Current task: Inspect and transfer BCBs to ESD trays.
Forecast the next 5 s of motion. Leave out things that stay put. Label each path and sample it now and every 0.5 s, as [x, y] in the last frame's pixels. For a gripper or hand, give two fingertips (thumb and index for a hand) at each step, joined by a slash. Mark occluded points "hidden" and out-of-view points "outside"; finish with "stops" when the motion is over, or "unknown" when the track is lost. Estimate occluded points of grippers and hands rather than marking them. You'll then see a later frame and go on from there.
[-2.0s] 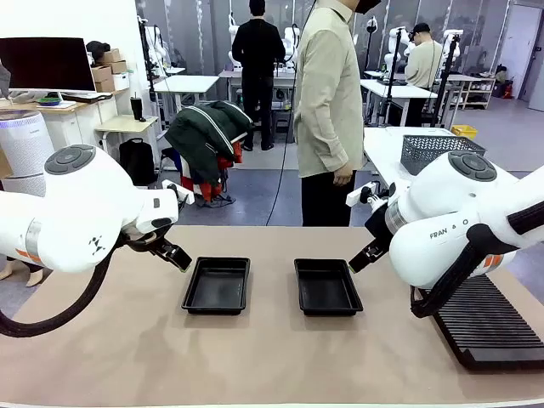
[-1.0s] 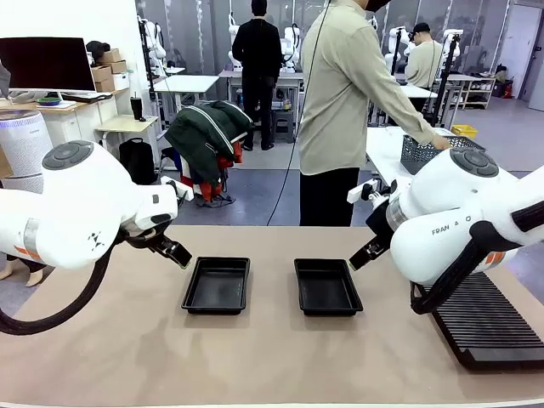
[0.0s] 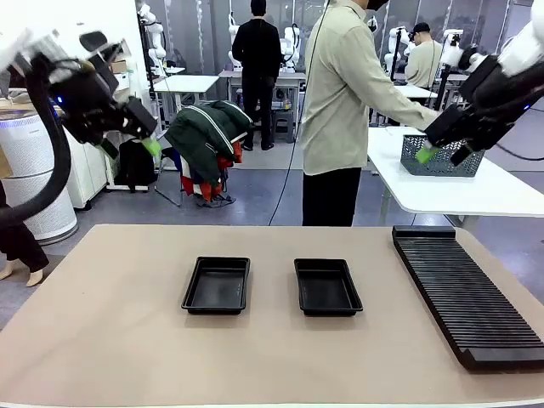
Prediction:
green circuit board: hidden hidden [417, 91] [425, 99] [428, 106] stops
hand on the left: [444, 116]/[450, 122] [426, 94]/[431, 101] [411, 87]/[415, 94] [396, 108]/[399, 114] [391, 118]/[392, 124] [405, 107]/[408, 114] [415, 101]/[419, 107] [419, 100]/[423, 106] [421, 101]/[424, 106] [422, 101]/[426, 106] [422, 104]/[428, 111]
hand on the right: outside outside [409, 87]/[422, 82] [413, 101]/[431, 92] [417, 107]/[436, 99] [417, 106]/[436, 99] [415, 103]/[430, 99] [411, 102]/[422, 99] [411, 101]/[420, 99] [411, 101]/[421, 100] [412, 104]/[422, 105]
robot's left gripper: [155, 150]/[117, 154] [150, 121]/[110, 132] [144, 101]/[105, 121] [138, 97]/[101, 121] stops
robot's right gripper: [455, 163]/[423, 159] [492, 157]/[461, 137] [521, 149]/[492, 120] [523, 142]/[494, 113] [522, 142]/[493, 113] [522, 139]/[494, 110] [520, 136]/[492, 109] [519, 136]/[491, 109] [536, 127]/[506, 100] outside/[512, 99] outside/[512, 99]

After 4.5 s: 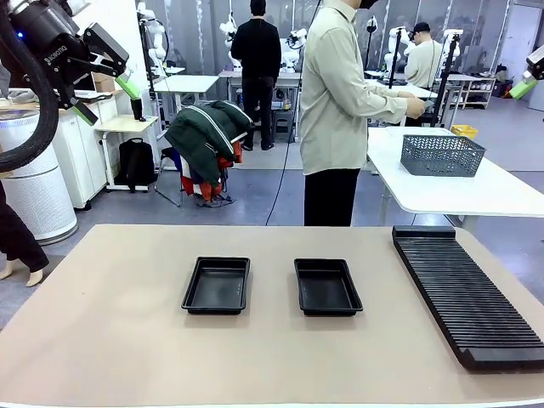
green circuit board: [423, 105] [424, 107] [422, 101] [420, 100] [419, 100] [401, 112] [379, 127] [379, 144] [413, 180] [451, 225] [448, 244]
hand on the left: [422, 101]/[426, 106] [422, 104]/[428, 111] [425, 97]/[430, 112] [427, 101]/[427, 109] [426, 103]/[424, 109] [405, 111]/[405, 120] [380, 120]/[380, 132] [347, 150]/[346, 163] [305, 185]/[302, 196] [277, 199]/[274, 207] [278, 199]/[275, 208]
hand on the right: [411, 101]/[421, 100] [412, 104]/[422, 105] outside outside outside outside [371, 122]/[377, 127] [383, 134]/[389, 139] [420, 171]/[427, 175] [457, 210]/[467, 216] [459, 220]/[471, 225]
robot's left gripper: [135, 97]/[97, 121] [135, 97]/[97, 121] [136, 98]/[97, 121] [135, 90]/[90, 109] [137, 86]/[91, 102] [139, 84]/[92, 98] stops

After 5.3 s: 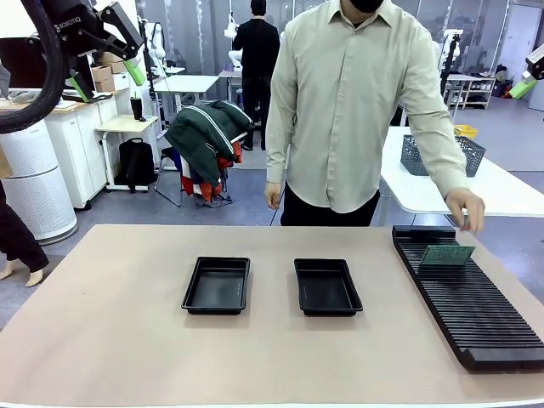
hand on the left: [279, 200]/[276, 208] [286, 205]/[282, 213] [293, 210]/[289, 218] [312, 205]/[307, 213] [347, 188]/[342, 195] [371, 175]/[367, 183] [395, 167]/[394, 173] [419, 158]/[422, 163] [439, 147]/[444, 152] [442, 126]/[447, 132] [446, 105]/[450, 113]
hand on the right: [461, 226]/[473, 231] [423, 206]/[432, 211] [386, 186]/[391, 191] [363, 173]/[366, 178] outside outside outside outside outside outside outside
robot's right gripper: outside/[512, 99] outside/[512, 99] outside/[512, 99] outside/[516, 109] [526, 141]/[504, 151] [490, 163]/[484, 184] [470, 189]/[476, 211] [461, 209]/[473, 231] [452, 224]/[465, 245] [446, 233]/[459, 254] [443, 236]/[456, 257]

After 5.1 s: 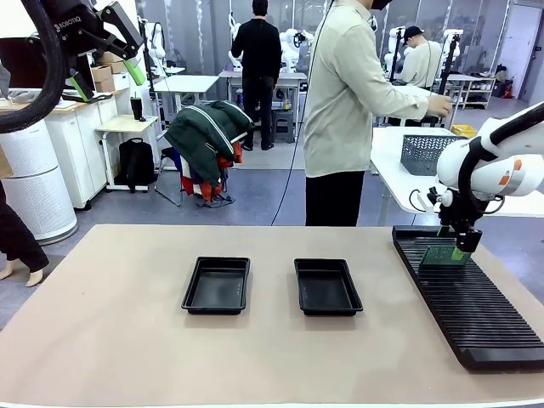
green circuit board: [447, 256] [447, 256] [447, 256] [447, 256] [447, 256] [447, 256] [447, 256] [447, 255] [446, 254] [445, 253] [448, 241]
green circuit board: [440, 110] [429, 98] [430, 95] [434, 96] [434, 100] [432, 104] [431, 106] [432, 105] stops
hand on the left: [447, 100]/[450, 109] [434, 88]/[437, 97] [435, 86]/[439, 94] [431, 95]/[434, 104] [417, 112]/[418, 119] [418, 103]/[420, 110] [422, 102]/[425, 108] [426, 102]/[428, 108] [429, 101]/[431, 107] stops
hand on the right: outside [410, 87]/[422, 84] [422, 88]/[438, 83] [425, 94]/[444, 88] [424, 103]/[445, 93] [422, 102]/[441, 96] [422, 102]/[437, 102] [422, 101]/[435, 101] [422, 100]/[435, 99] stops
robot's right gripper: [442, 237]/[455, 258] [442, 238]/[455, 259] [442, 237]/[455, 259] [443, 238]/[456, 258] [443, 243]/[455, 260] [445, 246]/[454, 260] [446, 250]/[452, 260] [447, 253]/[451, 259] [449, 255]/[450, 257] [450, 255]/[450, 256] [452, 245]/[452, 245]

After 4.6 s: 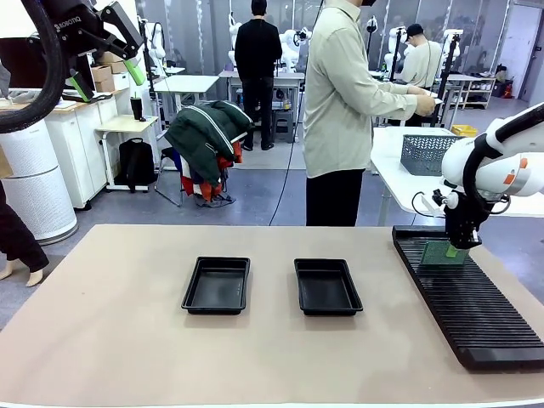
green circuit board: [445, 252] [449, 238] [471, 201] [495, 171] [495, 170] [495, 170] [493, 171] [463, 176] [415, 185] [357, 204] [302, 225]
green circuit board: [434, 101] [434, 102] [434, 106] [442, 95] [437, 99] [431, 97] [417, 98] hidden hidden hidden hidden
hand on the left: [433, 99]/[434, 105] [433, 99]/[435, 105] [432, 105]/[437, 113] [439, 90]/[441, 105] [434, 99]/[435, 108] [431, 101]/[431, 108] [414, 100]/[417, 108] [390, 120]/[394, 129] [370, 155]/[369, 163] [354, 172]/[350, 181] [333, 182]/[328, 192]
hand on the right: [422, 99]/[434, 97] [422, 99]/[434, 97] [421, 99]/[431, 98] [411, 96]/[419, 96] [411, 100]/[419, 99] [412, 100]/[421, 98] [404, 100]/[413, 98] [404, 113]/[413, 112] [413, 135]/[421, 135] outside outside
robot's right gripper: [450, 255]/[450, 255] [454, 239]/[454, 240] [476, 203]/[476, 204] [499, 173]/[500, 174] [500, 173]/[501, 173] [500, 172]/[500, 173] [500, 172]/[500, 173] [474, 181]/[475, 182] [422, 191]/[422, 191] [360, 207]/[360, 206] [303, 228]/[303, 227]

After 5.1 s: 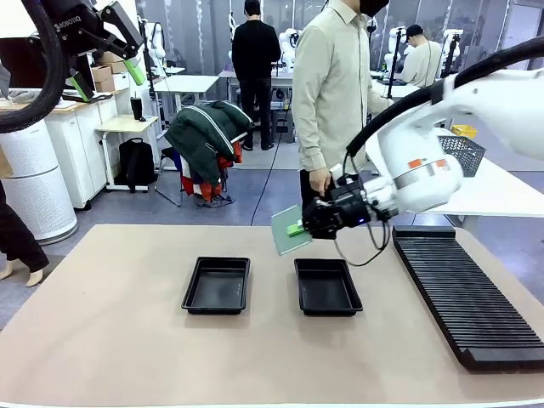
green circuit board: [292, 229] [251, 245] [238, 256] [226, 267] [219, 277] [215, 284] [214, 286] [214, 286] [212, 287] [215, 285] [218, 284]
hand on the left: [328, 184]/[323, 194] [326, 184]/[320, 194] outside outside outside outside outside outside [430, 88]/[435, 94] [428, 87]/[435, 91] [410, 100]/[414, 106]
robot's right gripper: [292, 232]/[292, 231] [250, 247]/[250, 246] [230, 254]/[229, 253] [221, 267]/[220, 266] [218, 276]/[217, 275] [217, 281]/[217, 281] [216, 283]/[215, 282] [216, 283]/[215, 282] [216, 286]/[211, 282] [221, 283]/[207, 276] [233, 280]/[209, 271]

